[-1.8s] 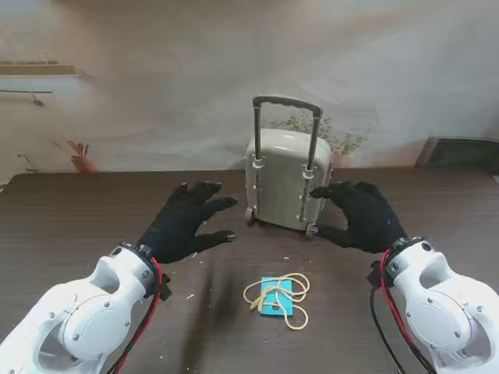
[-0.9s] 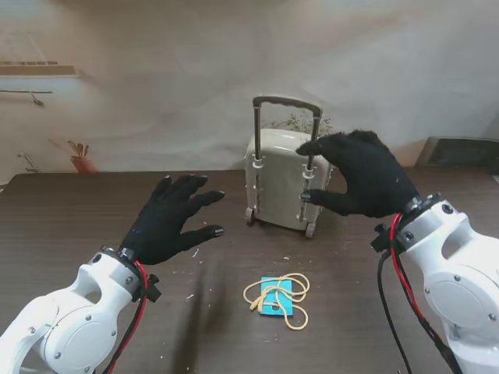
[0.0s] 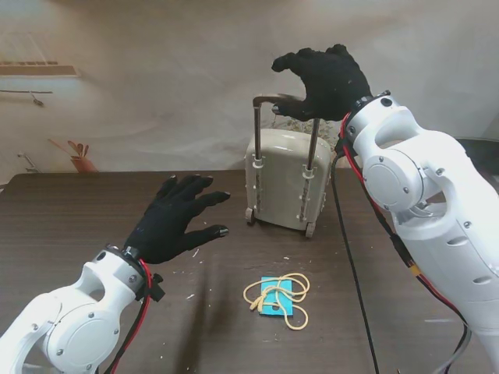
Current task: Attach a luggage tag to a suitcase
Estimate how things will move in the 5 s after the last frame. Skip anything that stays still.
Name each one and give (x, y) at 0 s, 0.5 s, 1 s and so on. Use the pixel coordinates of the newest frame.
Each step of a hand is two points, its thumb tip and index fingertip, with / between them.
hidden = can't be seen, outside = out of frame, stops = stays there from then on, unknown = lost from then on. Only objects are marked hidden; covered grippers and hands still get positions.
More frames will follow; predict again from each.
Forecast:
small grey suitcase: (287, 171) (287, 171) (287, 171) (277, 182) (255, 207) (240, 201) (227, 198) (221, 201) (218, 204) (219, 208) (219, 210)
left hand: (228, 231)/(229, 196) (228, 232)/(230, 196) (228, 232)/(230, 196) (227, 232)/(229, 196) (227, 231)/(228, 196) (217, 228)/(218, 192) (206, 224)/(206, 187) (196, 222)/(195, 185) (192, 221)/(190, 184) (193, 222)/(192, 184) (195, 225)/(194, 188)
right hand: (273, 109)/(274, 68) (275, 118)/(273, 84) (282, 112)/(268, 92) (274, 122)/(264, 122) (239, 122)/(241, 114) (221, 119)/(222, 110) (205, 120)/(207, 110) (199, 126)/(200, 116) (200, 134)/(191, 122) (207, 142)/(187, 130) (214, 152)/(192, 132)

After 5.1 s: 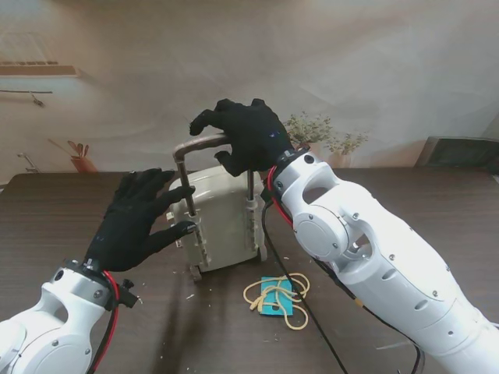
left hand: (196, 227)/(194, 189) (190, 242)/(188, 210) (163, 249)/(159, 221) (137, 247)/(131, 219) (138, 251)/(131, 227) (145, 250)/(139, 227) (147, 250)/(141, 227) (148, 251)/(143, 227) stops
right hand: (216, 156)/(193, 132) (229, 169)/(205, 126) (278, 208)/(263, 162) (282, 268)/(272, 242) (265, 291)/(251, 275) (262, 301)/(247, 286) (266, 304)/(251, 287) (268, 304)/(253, 290) (267, 302)/(254, 291) (270, 302)/(258, 292) (263, 294)/(254, 286)

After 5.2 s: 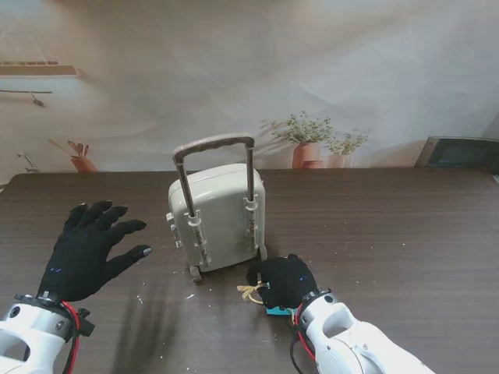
beige cord loop: (278, 296) (278, 293) (280, 286) (289, 268) (287, 252) (285, 245) (284, 244) (284, 245) stops
left hand: (150, 250)/(146, 224) (153, 249)/(149, 224) (160, 250)/(156, 224) (184, 260)/(181, 233) (219, 290)/(216, 259) (241, 299)/(237, 268) (265, 300)/(257, 276) (278, 303)/(267, 282) (284, 306)/(273, 285) (287, 307)/(279, 290) (283, 299)/(281, 286)
right hand: (260, 291)/(252, 282) (257, 282)/(250, 273) (263, 264)/(257, 253) (273, 230)/(269, 219) (269, 208)/(267, 197) (267, 199)/(264, 186) (265, 198)/(262, 185) (266, 200)/(263, 186) (265, 202)/(263, 189) (263, 204)/(260, 191) (262, 204)/(259, 191)

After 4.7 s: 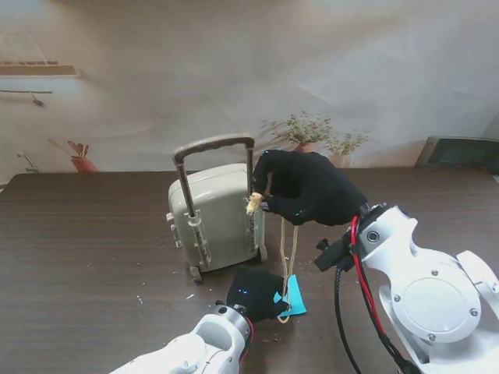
blue luggage tag: (286, 296) (285, 295) (262, 302) (237, 281) (226, 271) (225, 275) (217, 269) (216, 269) (218, 267) (221, 265) (229, 267)
beige cord loop: (281, 249) (281, 245) (281, 234) (265, 204) (247, 184) (232, 171) (218, 167) (209, 163) (206, 162) (207, 170) (209, 174)
left hand: (288, 307)/(282, 292) (279, 293)/(281, 280) (262, 271)/(264, 261) (237, 244)/(241, 233) (226, 229)/(232, 217) (225, 221)/(232, 207) (212, 215)/(218, 201) (206, 211)/(211, 198) (207, 211)/(213, 197) (213, 211)/(218, 198) (222, 202)/(227, 189)
right hand: (261, 205)/(258, 192) (263, 203)/(260, 190) (269, 171)/(268, 157) (256, 127)/(257, 110) (225, 98)/(225, 80) (185, 80)/(183, 61) (181, 80)/(179, 63) (175, 76)/(172, 62) (172, 74)/(168, 63) (172, 87)/(168, 76) (176, 94)/(172, 84)

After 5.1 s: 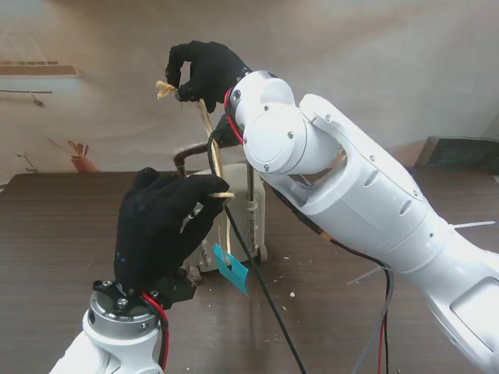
blue luggage tag: (231, 268) (230, 262) (229, 263) (231, 262) (233, 265) (234, 264) (233, 265) (232, 264) (240, 254) (237, 245) (230, 247)
beige cord loop: (210, 175) (212, 179) (216, 190) (219, 195) (220, 196) (220, 196) (221, 197) (221, 196) (225, 193) (224, 192) (221, 191)
left hand: (224, 200)/(228, 187) (225, 194)/(230, 180) (229, 194)/(233, 180) (231, 194)/(236, 179) (231, 195)/(236, 180) (230, 196)/(235, 182) (233, 199)/(238, 185) stops
right hand: (176, 95)/(172, 85) (179, 92)/(173, 85) (182, 80)/(176, 69) (212, 92)/(207, 78) (263, 154)/(261, 141) (252, 208)/(249, 203) (230, 228)/(235, 202) (234, 229)/(238, 199) (234, 219)/(238, 181) (231, 213)/(234, 176) (229, 213)/(231, 175)

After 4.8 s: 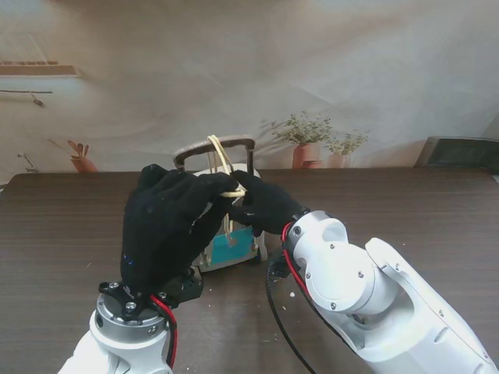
left hand: (233, 199)/(238, 185) (233, 199)/(238, 185) (233, 199)/(238, 185) (233, 199)/(238, 185) (233, 199)/(238, 185) (233, 199)/(238, 185) (233, 199)/(238, 185) (233, 199)/(238, 185) (220, 201)/(224, 187) (218, 208)/(214, 189) (203, 218)/(191, 187)
right hand: (229, 213)/(232, 175) (229, 213)/(230, 175) (231, 208)/(231, 176) (232, 206)/(230, 175) (233, 205)/(229, 174) (233, 203)/(231, 173) (234, 201)/(234, 172) (235, 202)/(239, 180) (231, 208)/(240, 192) (228, 212)/(240, 200) (227, 215)/(239, 202)

